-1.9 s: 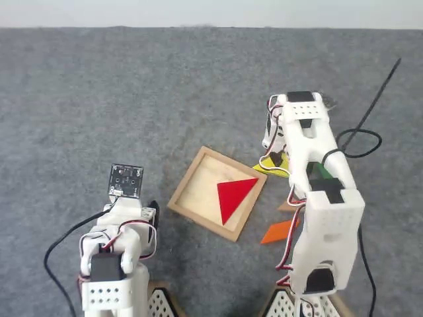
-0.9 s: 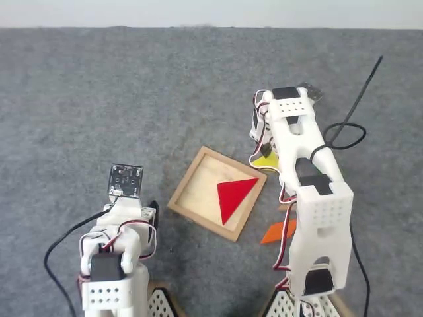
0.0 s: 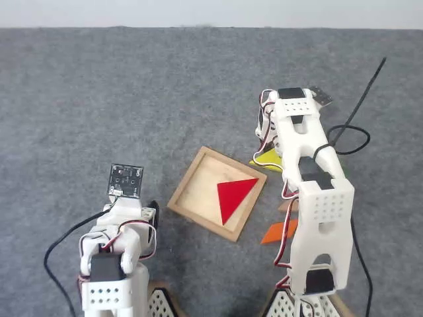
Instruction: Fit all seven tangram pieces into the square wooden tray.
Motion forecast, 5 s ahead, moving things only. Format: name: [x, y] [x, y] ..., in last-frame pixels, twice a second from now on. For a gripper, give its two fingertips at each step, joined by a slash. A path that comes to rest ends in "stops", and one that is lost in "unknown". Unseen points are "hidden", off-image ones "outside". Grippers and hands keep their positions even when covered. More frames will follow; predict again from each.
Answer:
yellow triangle: [276, 160] [286, 160] [290, 164] [294, 168] [294, 168] [297, 167] [298, 164] [289, 155] [284, 149] stops
right gripper: [270, 151]/[288, 164] [277, 150]/[299, 157] [278, 155]/[301, 160] [280, 160]/[304, 163] [279, 167]/[303, 171] [282, 170]/[304, 173] [287, 167]/[307, 164] [277, 164]/[298, 155] [271, 153]/[293, 147] [267, 144]/[291, 141] [268, 145]/[291, 143]

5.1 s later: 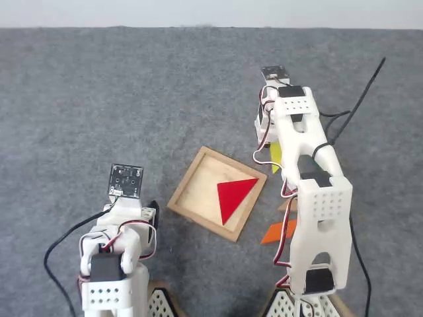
right gripper: [268, 146]/[291, 144] [268, 156]/[292, 153] [269, 153]/[293, 150] [270, 150]/[295, 146] [270, 147]/[295, 144] [269, 153]/[293, 149] [273, 150]/[297, 146] [275, 150]/[298, 144] [270, 150]/[293, 141] [269, 147]/[290, 136] [271, 146]/[293, 133]

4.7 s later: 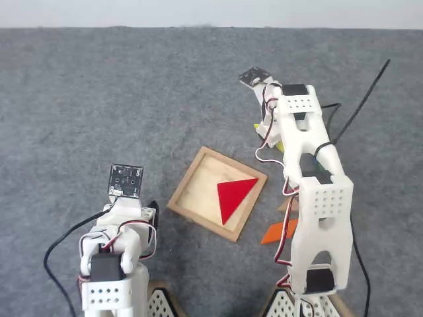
yellow triangle: [281, 139] [284, 139] [286, 139] [288, 141] [289, 150] [291, 155] [292, 156] stops
right gripper: [270, 146]/[291, 133] [272, 146]/[294, 133] [275, 145]/[296, 133] [277, 142]/[299, 131] [277, 127]/[300, 119] [278, 153]/[301, 147] [277, 161]/[301, 156] [276, 157]/[300, 152] [278, 154]/[302, 152] [277, 159]/[301, 157] [276, 161]/[300, 160]

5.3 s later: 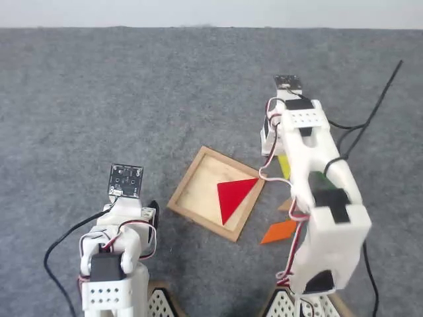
yellow triangle: [288, 155] [288, 155] [288, 157] [284, 161] [284, 167] [285, 163] [282, 153] [279, 148] [279, 148] [279, 148] [279, 152]
right gripper: [272, 156]/[296, 155] [273, 153]/[297, 149] [272, 154]/[296, 150] [269, 157]/[292, 153] [270, 159]/[294, 156] [271, 165]/[295, 162] [275, 166]/[297, 163] [277, 158]/[298, 154] [270, 154]/[292, 145] [266, 153]/[288, 143] [266, 152]/[289, 144]

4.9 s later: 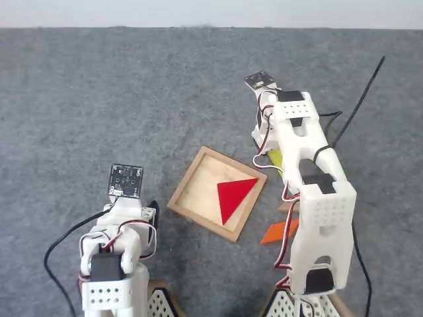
yellow triangle: [279, 152] [281, 154] [283, 155] [282, 155] [284, 166] [285, 170] [285, 171] [287, 172] [263, 161] [224, 166] [214, 173]
right gripper: [265, 152]/[288, 144] [270, 152]/[292, 144] [270, 155]/[293, 148] [268, 156]/[292, 149] [272, 161]/[295, 156] [276, 161]/[299, 160] [273, 167]/[296, 167] [278, 173]/[292, 172] [256, 159]/[267, 159] [218, 163]/[229, 162] [208, 169]/[218, 167]

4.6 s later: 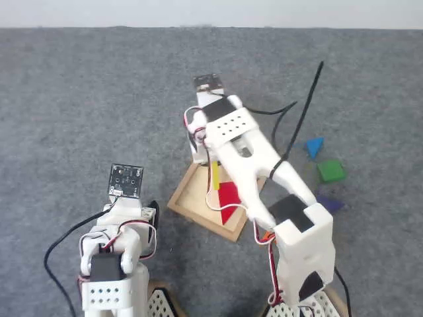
yellow triangle: [215, 168] [213, 174] [211, 180] [217, 180] [215, 181] [207, 182] [207, 184] [213, 187] [214, 193] [214, 200] [213, 209]
right gripper: [210, 164]/[221, 163] [207, 170]/[217, 168] [204, 176]/[214, 173] [210, 174]/[222, 173] [210, 177]/[221, 176] [203, 179]/[214, 177] [200, 179]/[210, 174] [204, 182]/[213, 175] [204, 191]/[213, 182] [204, 201]/[213, 192] [206, 215]/[213, 204]

